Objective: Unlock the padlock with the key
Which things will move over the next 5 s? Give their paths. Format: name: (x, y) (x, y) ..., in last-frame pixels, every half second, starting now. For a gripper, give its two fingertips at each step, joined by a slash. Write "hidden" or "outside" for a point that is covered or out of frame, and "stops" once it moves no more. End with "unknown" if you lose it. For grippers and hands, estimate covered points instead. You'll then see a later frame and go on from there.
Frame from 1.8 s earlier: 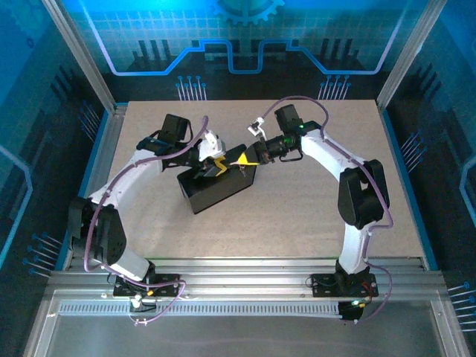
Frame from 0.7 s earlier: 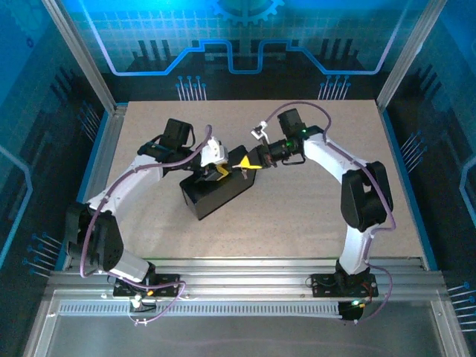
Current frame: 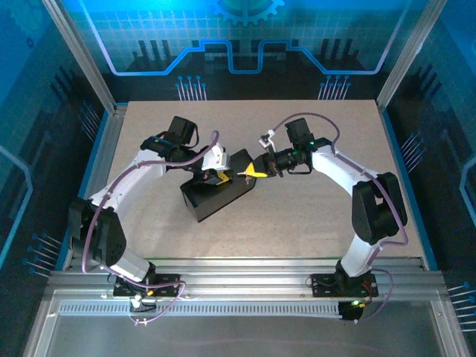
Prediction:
silver keys on a ring: (245, 177) (245, 177) (244, 177) (244, 177) (244, 176) (243, 175) (242, 175) (239, 174) (237, 174) stops
robot's right gripper: (248, 172)/(248, 172) (248, 171)/(248, 171) (246, 173)/(246, 173) (246, 173)/(246, 173) (246, 173)/(246, 173) (246, 171)/(246, 171) (244, 170)/(244, 170) (241, 170)/(241, 170) (238, 170)/(238, 170) stops

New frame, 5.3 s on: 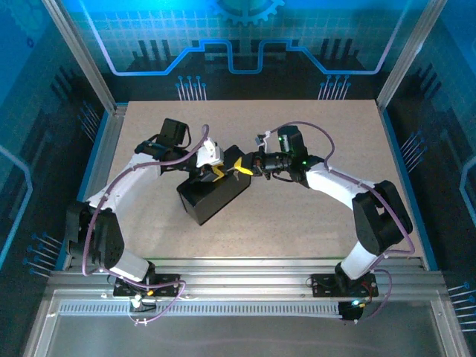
silver keys on a ring: (234, 173) (234, 173) (232, 187) (234, 180) (235, 172) (236, 167) stops
robot's right gripper: (235, 167)/(235, 167) (233, 166)/(233, 166) (234, 182)/(234, 182) (248, 167)/(248, 167) (244, 161)/(244, 161) (240, 158)/(240, 158) stops

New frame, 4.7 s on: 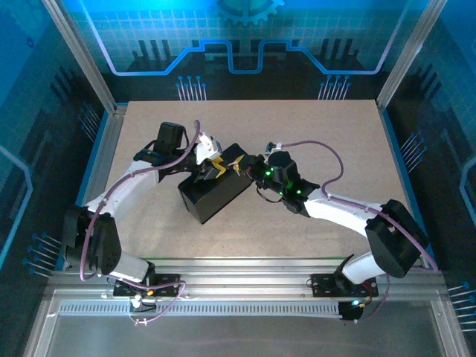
silver keys on a ring: (235, 167) (235, 166) (236, 168) (236, 170) (236, 172) (235, 171) (234, 170) (234, 170) (231, 172) (229, 174) (229, 176)
robot's right gripper: (238, 160)/(238, 160) (238, 160)/(238, 160) (239, 160)/(239, 160) (241, 163)/(241, 163) (239, 166)/(239, 166) (239, 164)/(239, 164) (238, 163)/(238, 163) (236, 164)/(236, 164) (225, 161)/(225, 161) (236, 150)/(244, 152) (242, 174)/(243, 166)

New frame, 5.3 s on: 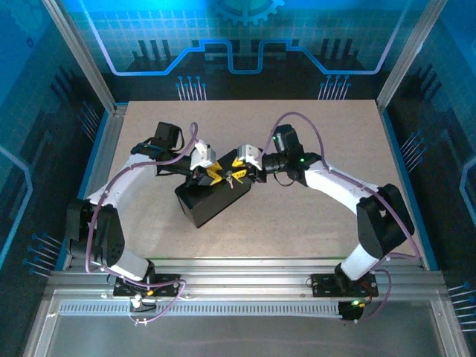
small black padlock: (219, 176) (218, 175) (217, 174) (215, 173) (213, 173) (211, 173) stops
silver keys on a ring: (229, 178) (227, 177) (224, 176) (223, 175) (224, 177) (226, 179) (227, 177) (225, 174) (224, 170) (222, 167) (221, 166)
robot's left gripper: (221, 172)/(220, 177) (220, 171)/(220, 177) (219, 170)/(219, 176) (219, 165)/(219, 166) (206, 152)/(208, 154) (188, 155)/(192, 156) (185, 166)/(188, 167) (188, 171)/(190, 172) stops
robot's right gripper: (234, 175)/(234, 166) (229, 176)/(228, 171) (227, 172)/(227, 172) (227, 171)/(227, 171) (229, 159)/(234, 157) (216, 175)/(221, 163) (219, 172)/(222, 164) (217, 165)/(220, 161) (222, 170)/(225, 157) (219, 169)/(218, 154) (219, 172)/(218, 161)

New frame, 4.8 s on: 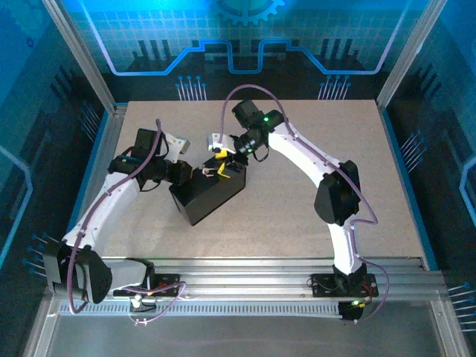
black box with Starry Night lid: (208, 186) (208, 186) (213, 183) (220, 176) (223, 163) (222, 157) (220, 155) (222, 154) (224, 154) (226, 154) (226, 160)
small black padlock: (209, 172) (209, 172) (214, 170) (219, 162) (220, 148) (218, 139) (215, 135) (216, 136) (217, 137) (219, 138) (232, 158)
silver keys on a ring: (221, 166) (220, 166) (229, 171) (233, 164) (231, 150) (228, 144) (225, 141) (226, 140) (227, 139) (228, 138) (237, 164)
robot's left gripper: (189, 172)/(191, 172) (189, 172)/(191, 172) (190, 170)/(192, 170) (199, 170)/(201, 171) (215, 183)/(216, 183) (204, 170)/(206, 170) (197, 135)/(201, 134) (194, 130)/(198, 129) (191, 134)/(195, 132) (207, 141)/(210, 140) (225, 141)/(228, 140)
robot's right gripper: (220, 173)/(218, 160) (218, 168)/(218, 163) (223, 169)/(226, 164) (232, 164)/(237, 161) (230, 150)/(236, 148) (226, 141)/(231, 140) (224, 135)/(224, 135) (220, 135)/(231, 133) (216, 129)/(230, 125) (219, 137)/(235, 135) (240, 138)/(249, 140)

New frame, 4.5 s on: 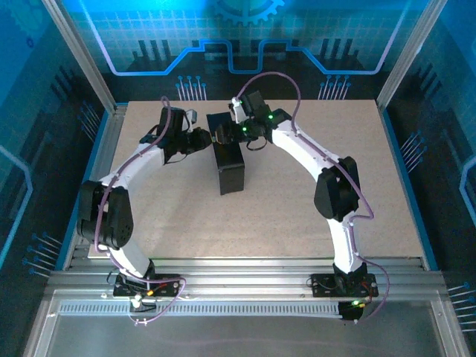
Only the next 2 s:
black box with Starry Night lid: (226, 154) (226, 160) (226, 166) (226, 172) (226, 172)
small black padlock: (219, 138) (232, 158) (244, 179) (257, 200) (257, 200)
silver keys on a ring: (228, 138) (237, 164) (245, 189) (253, 214) (253, 214)
robot's left gripper: (207, 141)/(211, 140) (225, 141)/(228, 140) (248, 141)/(251, 141) (236, 142)/(239, 141) (174, 160)/(199, 160)
robot's right gripper: (219, 137)/(235, 136) (240, 138)/(250, 140) (257, 156)/(264, 160) (262, 174)/(270, 180) (292, 156)/(315, 157)

